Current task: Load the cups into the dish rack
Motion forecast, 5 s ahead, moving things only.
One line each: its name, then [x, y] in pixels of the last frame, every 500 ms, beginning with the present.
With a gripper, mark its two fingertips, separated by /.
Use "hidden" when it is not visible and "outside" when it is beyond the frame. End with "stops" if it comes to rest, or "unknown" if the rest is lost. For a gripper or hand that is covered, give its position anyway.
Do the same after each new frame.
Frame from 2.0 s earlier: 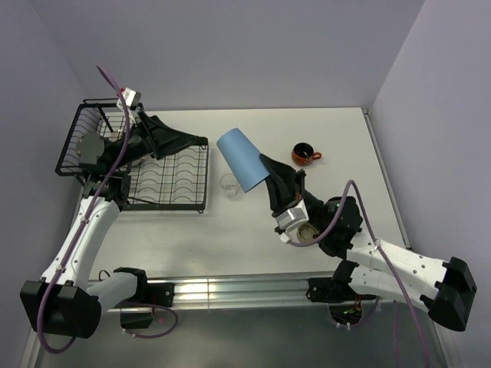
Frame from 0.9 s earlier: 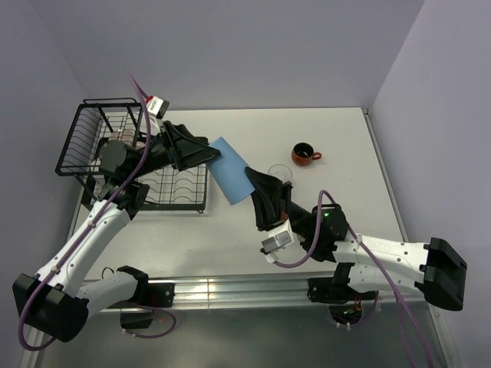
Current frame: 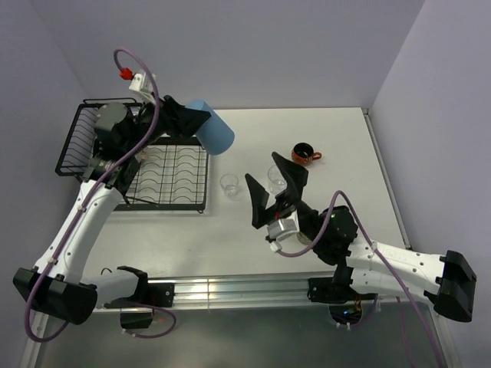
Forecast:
blue plastic cup: [209, 127] [190, 141] [174, 148] [171, 151] [170, 153] [169, 153] [170, 153] [173, 154] [176, 158] [173, 156] [167, 151]
black wire dish rack: [135, 158] [135, 158] [135, 158] [135, 158] [135, 158] [135, 158] [135, 158] [138, 162] [143, 170] [143, 168] [141, 164]
robot's left gripper: [195, 109]/[209, 113] [177, 123]/[197, 124] [160, 132]/[179, 128] [156, 137]/[174, 132] [156, 140]/[173, 135] [154, 140]/[172, 135] [152, 143]/[177, 137] [154, 152]/[179, 147] [161, 168]/[187, 166] [160, 164]/[185, 162] [149, 154]/[174, 151]
robot's right gripper: [246, 173]/[271, 152] [280, 124]/[313, 108] [281, 128]/[313, 113] [281, 128]/[313, 113] [282, 128]/[313, 113] [280, 131]/[311, 115] [279, 131]/[310, 116] [279, 135]/[308, 118] [275, 133]/[302, 116] [274, 138]/[301, 120] [274, 138]/[301, 120]

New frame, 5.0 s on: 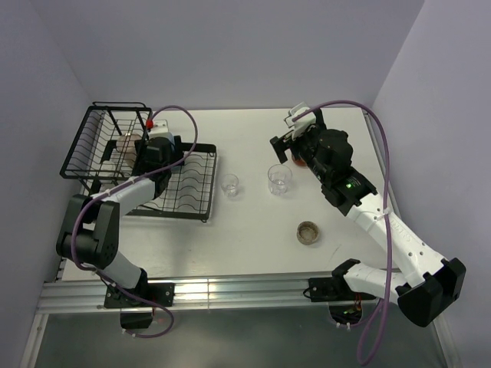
large clear glass: [280, 179] [280, 179] [280, 179] [280, 179] [280, 179] [280, 179] [280, 178] [278, 166] [272, 147] [250, 163] [240, 185]
robot's left gripper: [149, 154]/[174, 151] [155, 154]/[180, 152] [160, 154]/[186, 154] [169, 159]/[196, 163] [192, 146]/[214, 161] [198, 153]/[218, 166] [191, 153]/[212, 162] [190, 145]/[210, 152] [197, 141]/[211, 145] [209, 157]/[212, 155] [225, 181]/[222, 181]
robot's right gripper: [274, 138]/[301, 120] [274, 138]/[301, 120] [274, 139]/[301, 121] [276, 139]/[302, 122] [286, 138]/[306, 130] [284, 168]/[297, 163] [287, 173]/[288, 172] [297, 144]/[297, 144] [295, 126]/[295, 126] [262, 161]/[262, 161] [251, 187]/[251, 187]

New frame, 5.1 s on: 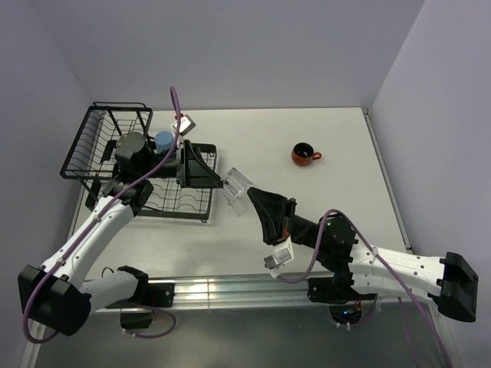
large clear glass: [237, 191] [235, 193] [229, 179] [206, 156] [178, 162] [170, 173] hidden hidden hidden hidden hidden
robot's left gripper: [226, 184]/[223, 184] [229, 188]/[227, 187] [229, 188]/[229, 187] [196, 146]/[209, 150] [166, 168]/[185, 170] [161, 176]/[180, 179] [161, 179]/[179, 181] [160, 178]/[179, 181] [156, 179]/[180, 182] [155, 172]/[179, 178] [160, 168]/[183, 177]
robot's right gripper: [248, 190]/[248, 190] [245, 193]/[245, 193] [241, 195]/[247, 189] [254, 192]/[270, 173] [264, 181]/[282, 158] [273, 163]/[296, 140] stops

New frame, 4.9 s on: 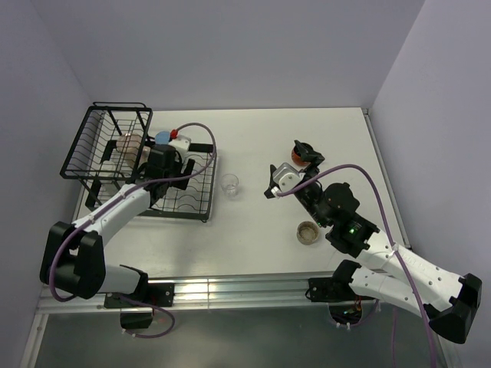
orange ceramic mug: [304, 154] [304, 154] [304, 154] [304, 154] [304, 154] [306, 154] [308, 154] [308, 154] [307, 154] [302, 149] [285, 111]
robot's left gripper: [159, 168]/[183, 177] [160, 164]/[182, 177] [175, 153]/[196, 170] [196, 123]/[221, 141] [205, 132]/[227, 150] [210, 135]/[231, 152] [210, 137]/[231, 153] [210, 140]/[231, 156] [209, 141]/[229, 156] [202, 139]/[223, 150] [185, 128]/[202, 139]
robot's right gripper: [271, 164]/[294, 140] [271, 164]/[294, 140] [277, 160]/[301, 138] [305, 122]/[329, 109] [301, 143]/[312, 139] [302, 155]/[311, 151] [302, 154]/[310, 150] [305, 142]/[314, 137] [308, 149]/[317, 144] [311, 151]/[311, 151] [293, 105]/[294, 105]

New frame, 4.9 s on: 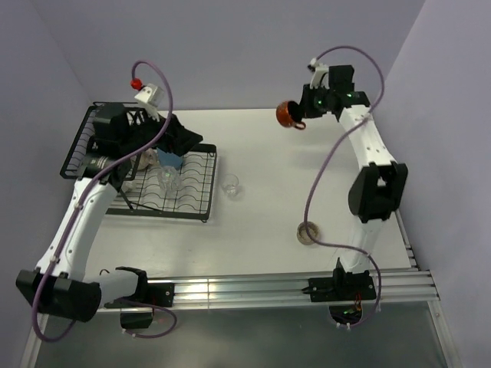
orange ceramic mug: [289, 114] [259, 86] [226, 109] [220, 111] [214, 114] [211, 111] [190, 102] [142, 87] [110, 107] [104, 118] [113, 122]
robot's left gripper: [185, 128]/[202, 137] [188, 133]/[198, 152] [196, 131]/[203, 148] [205, 125]/[215, 136] [214, 129]/[219, 138] [216, 132]/[217, 134] [197, 124]/[198, 125] [144, 104]/[147, 104] [113, 124]/[116, 123] [107, 134]/[109, 132] [114, 137]/[117, 136]
robot's right gripper: [296, 114]/[296, 114] [256, 85]/[256, 85] [220, 109]/[220, 110] [212, 115]/[212, 115] [208, 117]/[208, 117] [206, 115]/[207, 116] [208, 110]/[211, 116] [245, 98]/[254, 103] [255, 107]/[267, 107] [256, 110]/[269, 110] [256, 112]/[268, 114]

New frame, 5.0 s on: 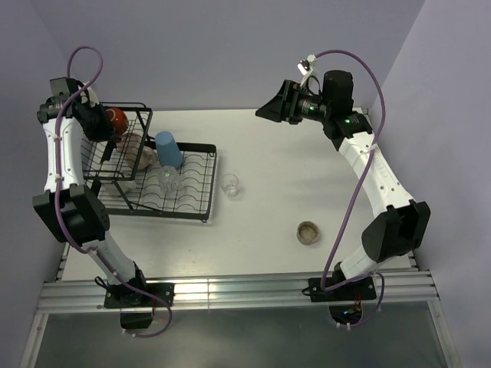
small brown cup: [308, 232] [308, 232] [308, 232] [308, 232] [308, 232] [308, 232] [308, 232] [308, 232] [308, 232] [308, 232] [306, 222]
robot's left gripper: [116, 137]/[118, 136] [119, 136]/[121, 134] [118, 134]/[121, 132] [118, 133]/[126, 129] [115, 129]/[131, 120] [117, 113]/[135, 105] [123, 111]/[139, 108] [132, 115]/[151, 125] [151, 122]/[168, 135] stops
robot's right gripper: [256, 112]/[268, 114] [256, 115]/[268, 117] [256, 116]/[268, 118] [256, 116]/[268, 118] [256, 116]/[268, 118] [257, 118]/[269, 119] [261, 131]/[274, 128] [292, 192]/[300, 185] [313, 218]/[318, 209] [309, 227]/[314, 219] [309, 218]/[309, 218]

